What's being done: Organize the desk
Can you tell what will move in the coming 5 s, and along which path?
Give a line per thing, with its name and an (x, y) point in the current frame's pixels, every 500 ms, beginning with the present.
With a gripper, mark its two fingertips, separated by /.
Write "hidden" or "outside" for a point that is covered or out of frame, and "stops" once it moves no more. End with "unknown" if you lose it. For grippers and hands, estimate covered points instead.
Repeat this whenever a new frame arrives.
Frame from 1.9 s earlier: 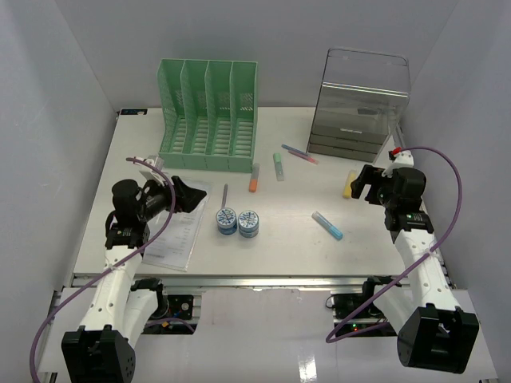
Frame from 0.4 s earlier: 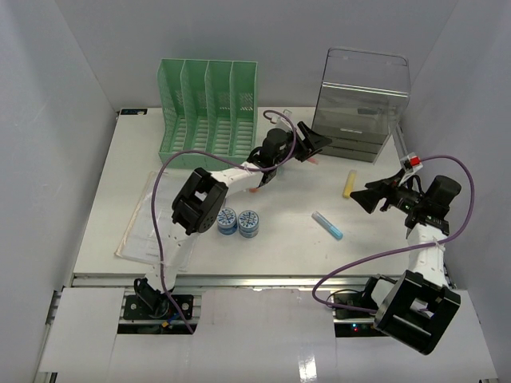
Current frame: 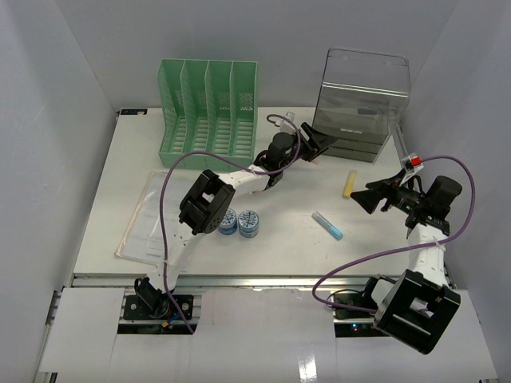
thin pink pen: (303, 157) (303, 157) (303, 157) (303, 157) (303, 158) (300, 162) (298, 167) stops
robot's left gripper: (328, 146)/(336, 138) (337, 137)/(343, 130) (340, 134)/(345, 128) (341, 128)/(344, 124) (343, 128)/(343, 128) (338, 134)/(338, 133) (338, 132)/(338, 132) (335, 128)/(335, 128) (333, 145)/(337, 139) (337, 140)/(341, 134) (340, 134)/(341, 133)
robot's right gripper: (352, 192)/(366, 184) (355, 191)/(370, 183) (358, 191)/(373, 184) (361, 191)/(375, 185) (361, 191)/(375, 185) (361, 193)/(377, 185) (370, 170)/(384, 166) (380, 144)/(394, 145) (362, 155)/(375, 156) (360, 162)/(375, 162) (363, 165)/(379, 165)

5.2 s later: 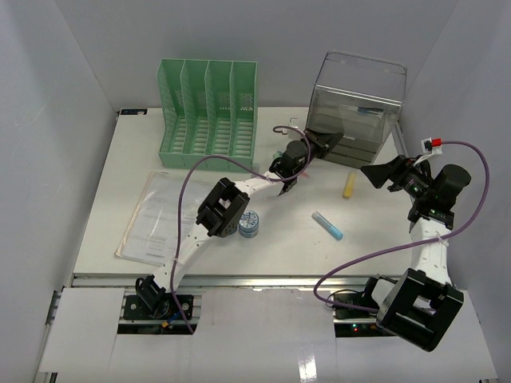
robot's left gripper: (340, 134)/(340, 133) (336, 136)/(337, 136) (334, 139)/(335, 139) (333, 140)/(333, 140) (333, 140)/(333, 140) (333, 142)/(333, 141) (333, 141)/(333, 141) (340, 114)/(340, 114) stops
robot's right gripper: (363, 166)/(379, 166) (373, 157)/(389, 160) (379, 152)/(394, 153) (378, 152)/(393, 153) (378, 153)/(393, 153) (378, 153)/(393, 153) (378, 153)/(393, 153) (379, 153)/(394, 153) (380, 148)/(393, 149) (385, 133)/(397, 133) (377, 113)/(387, 115)

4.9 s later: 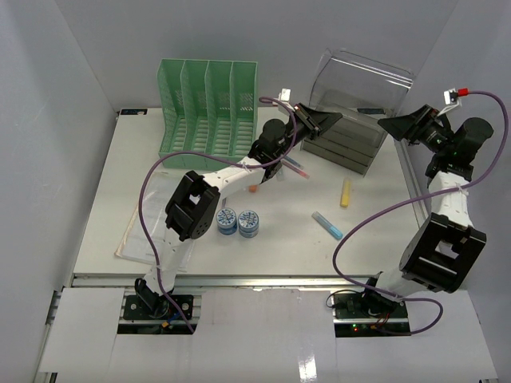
blue jar with patterned lid: (248, 223) (248, 223) (248, 223) (248, 223) (248, 223) hidden (256, 219) (257, 218) (259, 215) (286, 205) (315, 163)
robot's left gripper: (340, 113)/(340, 113) (339, 112)/(339, 111) (312, 158)/(319, 149) (286, 173)/(301, 171) (246, 216)/(269, 218) (235, 232)/(261, 229) (246, 220)/(266, 218) (246, 218)/(267, 217) (249, 214)/(269, 214) (270, 209)/(288, 209) (302, 171)/(316, 172)
robot's right gripper: (380, 119)/(390, 121) (376, 111)/(378, 111) (374, 113)/(374, 113) (372, 117)/(372, 117) (372, 119)/(372, 119) stops

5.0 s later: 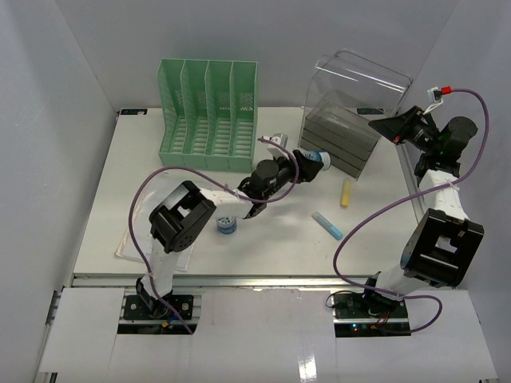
blue jar with patterned lid: (317, 160) (330, 137) (336, 127) (341, 120) (343, 121) (354, 118) (351, 123) (345, 134) (348, 132) stops
robot's left gripper: (307, 162)/(321, 162) (323, 138)/(335, 142) (333, 121)/(345, 126) (334, 119)/(347, 122) (332, 119)/(348, 121) (324, 129)/(343, 132) (303, 161)/(323, 166) (245, 188)/(270, 189) (207, 223)/(233, 222) (211, 224)/(236, 226) (217, 216)/(240, 217)

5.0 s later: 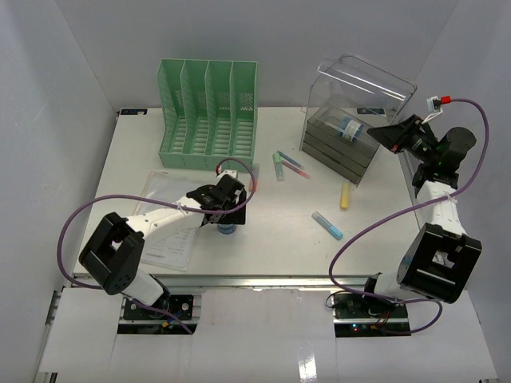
blue jar with patterned lid: (227, 221) (243, 222) (284, 189) (321, 144) (331, 125) (328, 120) (329, 120) (331, 124) stops
robot's left gripper: (216, 217)/(239, 219) (223, 216)/(243, 217) (268, 194)/(282, 193) (310, 144)/(321, 143) (321, 122)/(332, 124) (319, 118)/(332, 118) (318, 118)/(334, 117) (314, 126)/(333, 128) (288, 164)/(307, 170) (264, 180)/(284, 185) (297, 186)/(310, 185)
robot's right gripper: (369, 129)/(369, 129) (369, 129)/(369, 129) (368, 130)/(368, 130) (368, 131)/(368, 131) (368, 131)/(368, 131) (368, 131)/(368, 131) (368, 130)/(368, 130) (368, 131)/(368, 131) (366, 137)/(367, 137) (367, 156)/(386, 158) (346, 193)/(361, 181)

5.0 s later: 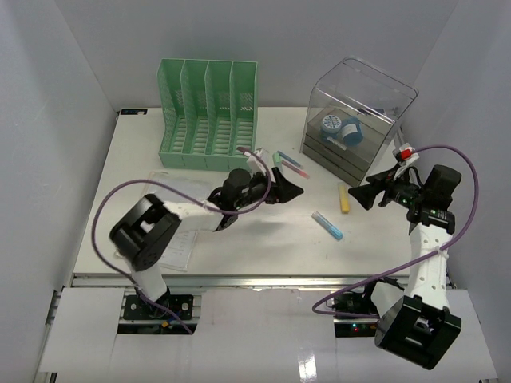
robot's left gripper: (289, 189)/(303, 190) (327, 156)/(336, 152) (330, 150)/(336, 146) (333, 148)/(334, 147) (321, 163)/(321, 162) (311, 173)/(321, 168) (276, 169)/(292, 173) (215, 199)/(231, 205) (211, 218)/(227, 220) stops
robot's right gripper: (349, 189)/(366, 178) (344, 202)/(355, 188) (352, 197)/(365, 186) (353, 197)/(366, 187) (355, 197)/(367, 188) (351, 203)/(369, 191) (340, 215)/(356, 203) (335, 222)/(351, 215) (336, 210)/(353, 204) (337, 208)/(352, 204) (339, 210)/(350, 209)

